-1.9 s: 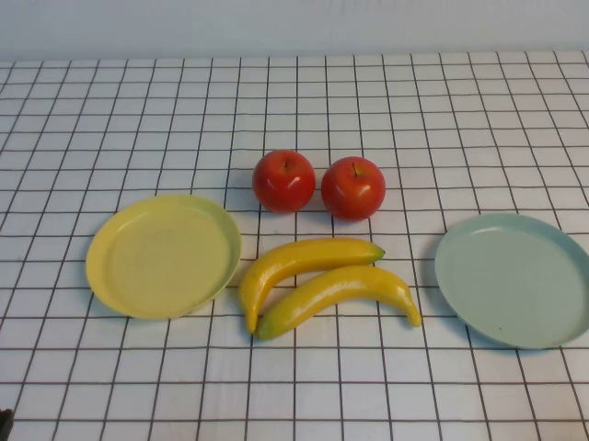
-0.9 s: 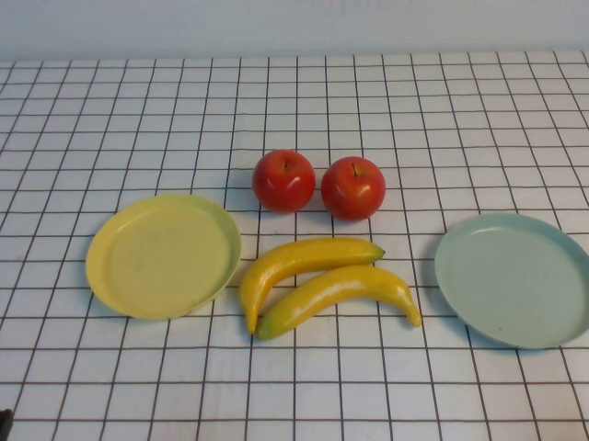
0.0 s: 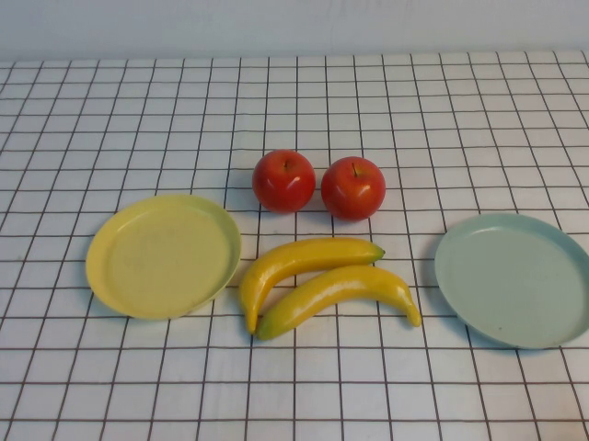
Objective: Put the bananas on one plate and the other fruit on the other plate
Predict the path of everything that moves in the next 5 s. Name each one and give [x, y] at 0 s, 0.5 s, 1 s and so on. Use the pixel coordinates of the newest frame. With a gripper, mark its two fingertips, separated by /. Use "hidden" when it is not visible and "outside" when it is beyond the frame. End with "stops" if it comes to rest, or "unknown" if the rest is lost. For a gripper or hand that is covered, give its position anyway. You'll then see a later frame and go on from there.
red apple: [283, 181] [283, 181] [283, 181] [283, 181] [283, 181] [283, 181] [286, 182] [291, 183] [296, 182] stops
robot's left gripper: outside outside [48, 121]/[48, 121] [117, 77]/[129, 81] [205, 119]/[260, 131] [273, 152]/[324, 164] [269, 154]/[317, 171] [277, 157]/[307, 167] [288, 161]/[290, 162] [270, 129]/[270, 129] [266, 125]/[300, 140]

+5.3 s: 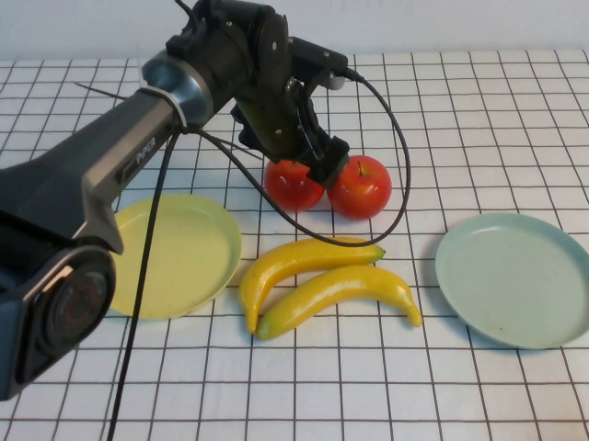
red apple: [294, 180] [295, 179] [296, 179] [295, 178] [268, 168] [202, 160] [151, 203] [137, 222] [132, 237] [142, 246] [149, 240]
robot's left gripper: [283, 157]/[328, 181] [269, 146]/[312, 173] [276, 158]/[318, 183] [280, 158]/[318, 181] [246, 137]/[287, 161] [173, 130]/[223, 152] [99, 200]/[153, 211] [116, 221]/[166, 229] [105, 227]/[154, 237] [99, 228]/[155, 240] [82, 181]/[143, 195]

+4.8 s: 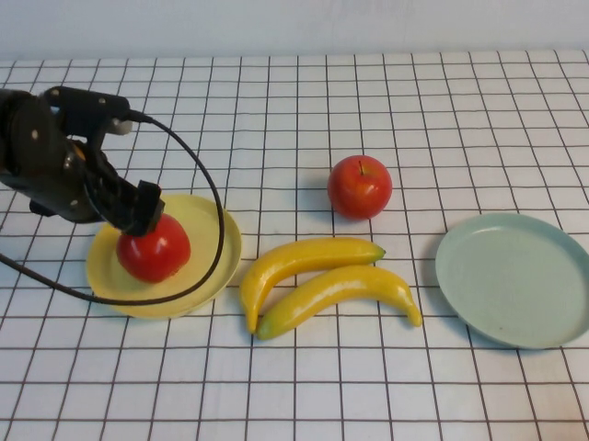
red apple: [154, 248] [143, 229] [119, 226] hidden hidden hidden hidden hidden [112, 243] stops
red apple: [360, 187] [360, 187] [360, 187] [360, 187] [360, 187] [357, 186] [353, 183] [335, 167] [283, 126] [169, 211] [179, 233]
robot's left gripper: [92, 212]/[150, 225] [83, 150]/[145, 165] [221, 123]/[274, 151] [310, 135]/[359, 150] [331, 142]/[380, 163] [337, 164]/[383, 187] [334, 165]/[376, 187] [316, 161]/[356, 184] [269, 69]/[317, 97] [143, 184]/[194, 207] [154, 212]/[202, 231]

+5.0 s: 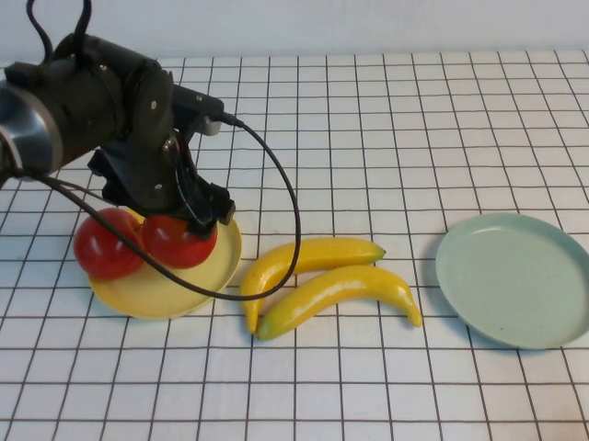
red apple: [110, 243] [109, 245] [109, 245] [110, 244] [112, 239] [114, 235] stops
red apple: [179, 233] [179, 245] [187, 255] [191, 263] [186, 267] [180, 272] [176, 276] [174, 276] [176, 276] stops
robot's left gripper: [154, 212]/[202, 231] [148, 224]/[202, 239] [151, 223]/[204, 239] [151, 203]/[204, 219] [131, 183]/[175, 198] [120, 181]/[121, 181] [20, 249]/[20, 250] outside outside outside outside

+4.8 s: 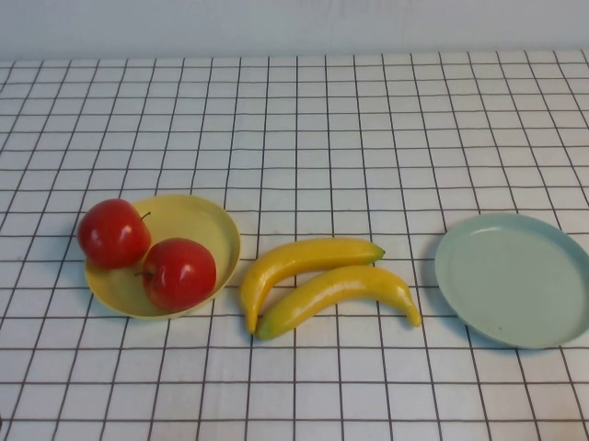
yellow banana: [337, 290] [337, 290] [337, 290] [337, 290] [337, 290] [337, 290] [337, 290] [337, 290] [332, 289] [328, 285] [426, 206]
robot's right gripper: outside outside outside outside outside outside [499, 255]/[499, 255] [380, 311]/[374, 268] [347, 321]/[337, 276] [329, 296]/[324, 268] [420, 222]/[434, 191]

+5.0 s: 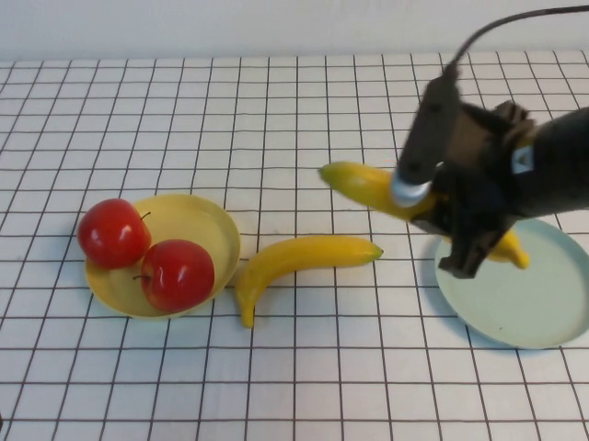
yellow banana: [426, 206] [526, 203] [547, 238] [524, 272] [520, 277] [520, 277] [520, 277] [520, 277] [520, 277] [518, 279] [514, 282]
yellow banana: [298, 259] [298, 259] [298, 259] [298, 259] [298, 259] [298, 260] [297, 260] [329, 234] [445, 205] [545, 228] [543, 245]
robot's right gripper: [420, 222]/[434, 191] [586, 198]/outside [539, 254]/[570, 247] [523, 254]/[560, 244] [416, 183]/[446, 159] [351, 274]/[356, 239] [320, 274]/[327, 242] [321, 255]/[336, 232] [457, 229]/[490, 226] [569, 265]/outside [559, 280]/outside

